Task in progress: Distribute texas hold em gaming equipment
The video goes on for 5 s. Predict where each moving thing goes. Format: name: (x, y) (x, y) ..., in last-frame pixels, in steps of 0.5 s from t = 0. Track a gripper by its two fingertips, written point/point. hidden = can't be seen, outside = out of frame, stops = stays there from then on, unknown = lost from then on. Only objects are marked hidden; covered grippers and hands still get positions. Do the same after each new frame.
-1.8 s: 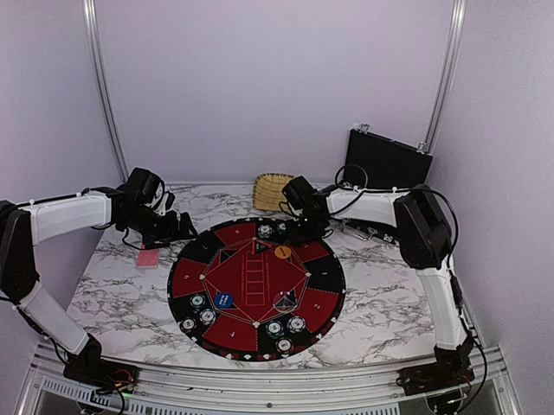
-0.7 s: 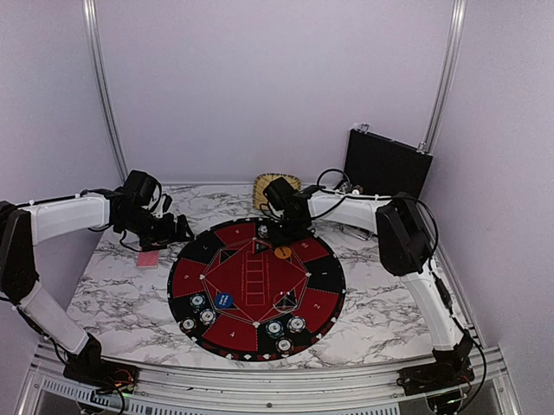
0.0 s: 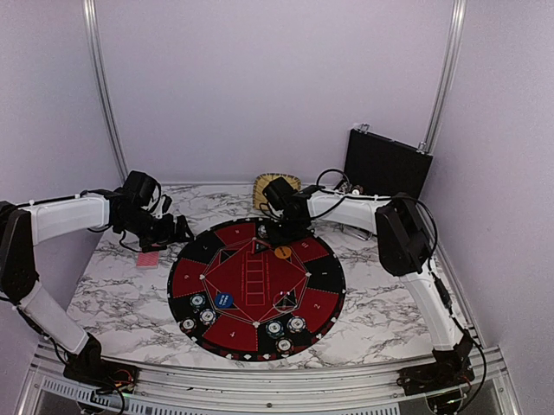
left gripper: (194, 239)/(172, 241) (194, 239)/(172, 241) (194, 239)/(172, 241) (193, 240)/(172, 243) (194, 240)/(173, 243) (193, 240)/(171, 244) (180, 244)/(158, 247) (167, 251)/(141, 253) (167, 257)/(136, 256) (164, 255)/(134, 254) (162, 258)/(135, 257)
right gripper: (270, 233)/(280, 244) (271, 234)/(280, 245) (272, 233)/(280, 244) (277, 230)/(283, 242) (292, 236)/(297, 250) (306, 242)/(311, 257) (310, 238)/(315, 251) (307, 223)/(314, 235) (303, 214)/(313, 227) (305, 217)/(317, 230) (304, 218)/(316, 231)

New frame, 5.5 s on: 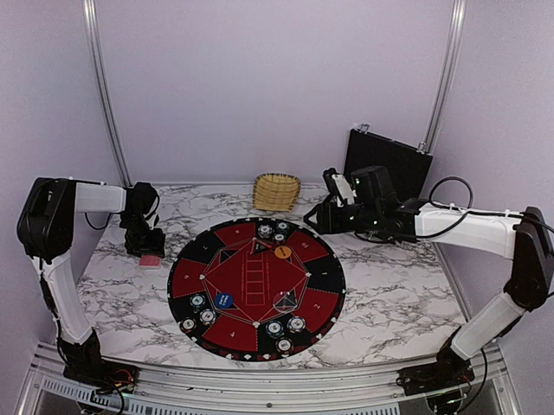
red-backed card deck: (151, 257) (150, 258) (153, 257) (173, 256) (210, 261) (235, 268) (242, 270) stops
red-backed playing card: (151, 255) (150, 256) (153, 255) (173, 254) (210, 259) (235, 267) (242, 269) stops
left gripper: (163, 257)/(139, 256) (162, 258)/(139, 256) (166, 258)/(141, 255) (186, 257)/(162, 251) (222, 263)/(201, 254) (248, 272)/(227, 261) (255, 275)/(234, 263) (257, 275)/(237, 262) (258, 274)/(237, 262) (255, 276)/(236, 262) (253, 276)/(234, 262)
right gripper: (303, 219)/(316, 232) (300, 223)/(313, 237) (295, 224)/(310, 238) (284, 225)/(300, 236) (273, 234)/(287, 245) (268, 242)/(280, 255) (258, 252)/(269, 267) (253, 260)/(262, 274) (252, 260)/(261, 272) (253, 258)/(261, 268) (255, 254)/(262, 265)

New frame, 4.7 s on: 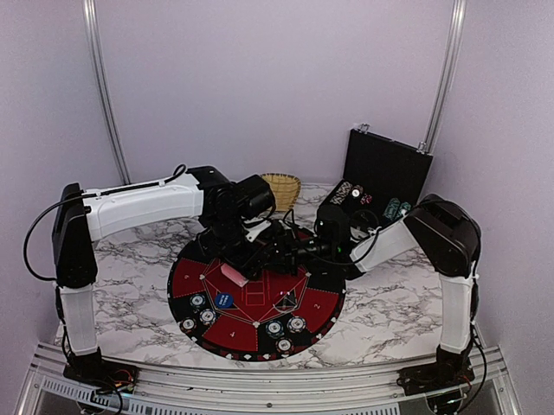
right gripper: (254, 256)/(261, 266) (257, 253)/(262, 264) (258, 250)/(262, 261) (258, 249)/(261, 259) (257, 249)/(259, 258) stops

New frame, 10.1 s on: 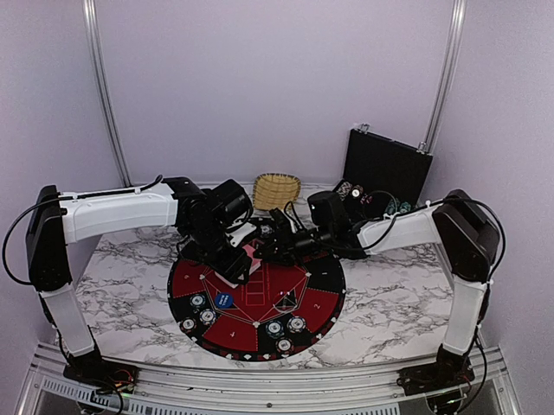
red-backed card deck: (237, 271) (237, 271) (236, 271) (235, 270) (225, 268) (216, 263) (209, 257) (203, 252) stops
red-backed playing card: (245, 260) (245, 259) (248, 258) (257, 249) (271, 243) (272, 253) (258, 278) (246, 288) (238, 307) (235, 328) (234, 337)
red-backed playing card: (237, 269) (237, 269) (236, 269) (235, 268) (225, 267) (216, 261) (209, 255) (203, 251) stops
left gripper: (245, 284)/(228, 266) (245, 284)/(228, 266) (244, 284)/(227, 266) (242, 283)/(225, 265) (233, 281)/(216, 264) (224, 274)/(208, 258) (218, 267)/(201, 252) (211, 263)/(194, 248) stops
right gripper: (253, 253)/(255, 257) (253, 252)/(255, 256) (256, 250)/(258, 253) (268, 241)/(270, 244) (283, 235)/(285, 238) (283, 244)/(284, 248) (267, 267)/(269, 270) (254, 276)/(256, 279) (245, 294)/(247, 297) (240, 314)/(243, 318) (238, 316)/(247, 319)

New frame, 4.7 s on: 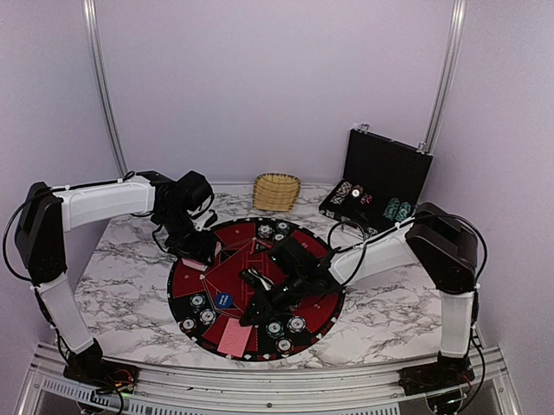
red-backed card deck: (202, 254) (203, 256) (214, 265) (229, 271) (235, 270) stops
red-backed playing card: (202, 252) (203, 254) (214, 264) (230, 269) (236, 268) (237, 267) (237, 266) (237, 266) (239, 263) stops
left gripper: (210, 265)/(193, 250) (211, 266)/(194, 252) (222, 277)/(205, 261) (236, 284)/(220, 267) (242, 283)/(226, 266) stops
right gripper: (239, 322)/(243, 326) (236, 310)/(250, 314) (256, 244)/(264, 255) (253, 239)/(258, 251) (247, 249)/(253, 257) (245, 251)/(251, 258) (245, 251)/(251, 257) (245, 251)/(250, 257) (247, 251)/(251, 256) stops

